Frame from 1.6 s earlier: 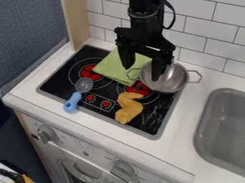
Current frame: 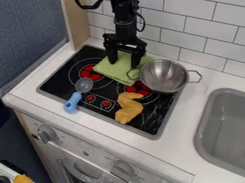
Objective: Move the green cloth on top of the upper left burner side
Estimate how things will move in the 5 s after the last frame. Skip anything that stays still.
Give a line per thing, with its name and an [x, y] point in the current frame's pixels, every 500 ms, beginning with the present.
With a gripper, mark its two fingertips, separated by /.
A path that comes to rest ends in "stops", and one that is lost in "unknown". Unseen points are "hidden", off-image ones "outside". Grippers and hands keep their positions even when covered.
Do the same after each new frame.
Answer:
green cloth: [124, 65] [116, 62] [109, 60] [101, 57] [96, 57] [94, 58] stops
black gripper: [113, 63]/[134, 69] [106, 60]/[126, 66] [98, 57]/[118, 63] [90, 54]/[108, 60] [85, 54]/[103, 60] [81, 43]/[100, 49] [79, 40]/[98, 46] stops

